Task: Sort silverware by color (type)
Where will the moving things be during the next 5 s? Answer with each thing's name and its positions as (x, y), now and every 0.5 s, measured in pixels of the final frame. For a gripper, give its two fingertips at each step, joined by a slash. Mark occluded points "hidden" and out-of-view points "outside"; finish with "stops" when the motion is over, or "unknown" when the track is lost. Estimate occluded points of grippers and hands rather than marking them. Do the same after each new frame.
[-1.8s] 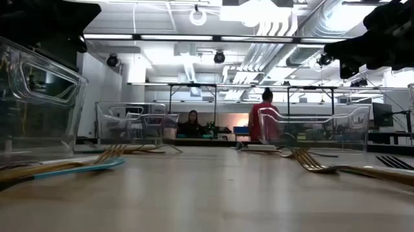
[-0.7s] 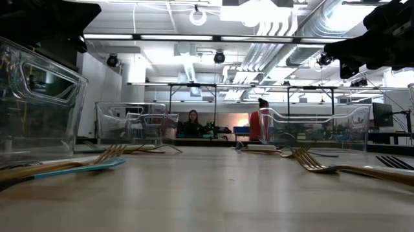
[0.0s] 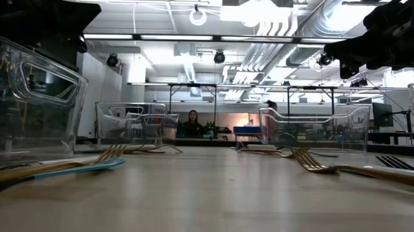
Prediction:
robot's right gripper: (326, 49)/(326, 49) (326, 49)/(326, 49) (326, 49)/(326, 49) (326, 49)/(326, 49) (326, 49)/(326, 49) (326, 49)/(326, 49) (325, 49)/(325, 49) (326, 41)/(326, 41) (314, 15)/(313, 15) (290, 88)/(292, 94) (294, 141)/(303, 142)

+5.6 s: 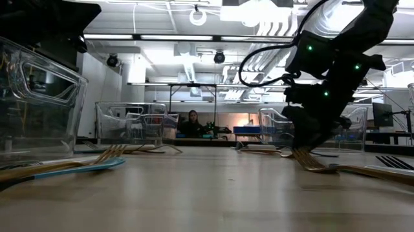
teal-handled fork: (309, 152) (309, 142) (301, 122) (280, 87) (258, 51) (254, 45) (254, 45) (251, 40) (246, 34) (230, 38) (213, 43)
robot's left gripper: (100, 8)/(100, 8) (100, 8)/(100, 8) (100, 9)/(100, 9) (100, 9)/(100, 9) (100, 9)/(100, 9) (100, 9)/(100, 9) (100, 9)/(100, 9) (101, 6)/(101, 6) (131, 33)/(130, 26) (186, 36)/(186, 25) (206, 31)/(204, 20)
robot's right gripper: (293, 155)/(303, 154) (305, 154)/(306, 153) (303, 125)/(303, 125) (252, 65)/(252, 65) (249, 45)/(249, 45) (249, 47)/(249, 47) (249, 47)/(249, 47) (249, 48)/(249, 48) (241, 36)/(241, 36) (201, 47)/(201, 47) (197, 45)/(197, 45)

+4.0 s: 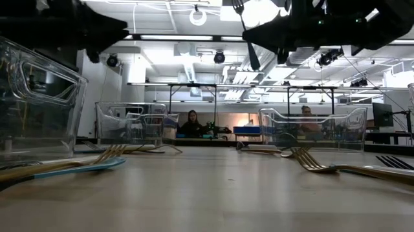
teal-handled fork: (246, 34) (230, 38) (213, 43) (201, 49) (184, 55) (148, 63) (141, 89) (131, 121) (130, 135) (129, 139) (129, 139)
robot's left gripper: (131, 33)/(130, 26) (186, 36)/(186, 25) (206, 31)/(204, 20) (205, 34)/(205, 34) (190, 41)/(190, 41) (158, 54)/(158, 54) (155, 85)/(155, 85) (149, 119)/(149, 119) (145, 130)/(146, 130) (154, 92)/(157, 90) (156, 56)/(155, 49)
robot's right gripper: (241, 36)/(241, 36) (201, 47)/(201, 47) (197, 45)/(197, 45) (197, 49)/(197, 50) (225, 65)/(226, 69) (256, 95)/(257, 96) (264, 73)/(265, 76) (270, 63)/(271, 67) (270, 63)/(271, 68) (269, 61)/(270, 66) (268, 60)/(270, 65)

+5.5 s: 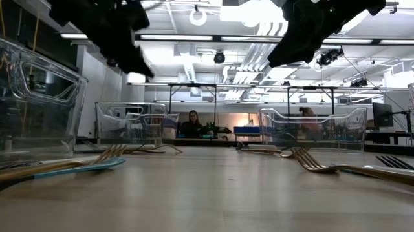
robot's left gripper: (153, 79)/(151, 75) (126, 125)/(120, 126) (121, 134)/(110, 136) (118, 135)/(106, 138) (132, 108)/(120, 111) (132, 135)/(120, 137) (119, 152)/(106, 154) (125, 142)/(113, 144) (105, 150)/(93, 152) (104, 152)/(93, 154) (98, 154)/(98, 154)

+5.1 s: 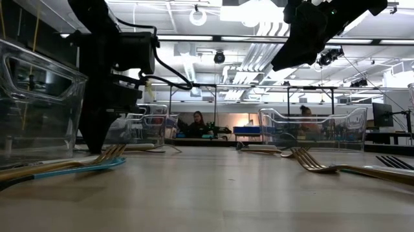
teal-handled utensil: (97, 151) (108, 121) (166, 42) (188, 27) (187, 30) (162, 75) (142, 121) (137, 130) stops
robot's left gripper: (99, 154)/(98, 154) (109, 124)/(109, 124) (178, 14)/(178, 14) (192, 16)/(192, 16) (191, 18)/(191, 18) (164, 75)/(164, 75) (153, 118)/(153, 118) (151, 121)/(151, 121) stops
robot's right gripper: (271, 64)/(273, 70) (272, 65)/(273, 70) (264, 55)/(265, 60) (223, 26)/(223, 33) (225, 29)/(226, 35) (236, 45)/(237, 49) (239, 54)/(241, 58) stops

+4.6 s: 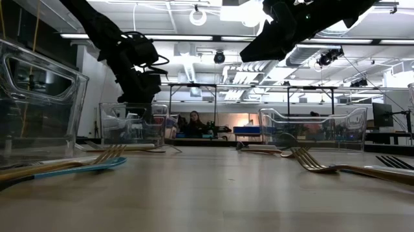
teal-handled utensil: (137, 130) (137, 130) (137, 130) (137, 131) (137, 133) (136, 138) stops
robot's left gripper: (150, 121)/(152, 121) (149, 120)/(154, 121) (150, 120)/(154, 120) (150, 120)/(154, 121) (156, 116)/(159, 115) (180, 45)/(180, 45) (173, 44)/(173, 44) (175, 39)/(175, 39) (174, 43)/(174, 43) stops
robot's right gripper: (240, 55)/(242, 60) (240, 56)/(242, 60) (240, 56)/(242, 60) (240, 57)/(243, 60) (241, 58)/(244, 62) (243, 62)/(245, 65) (251, 53)/(251, 66) (317, 33)/(306, 53) (401, 121)/(389, 125) outside (387, 174)/(387, 174)

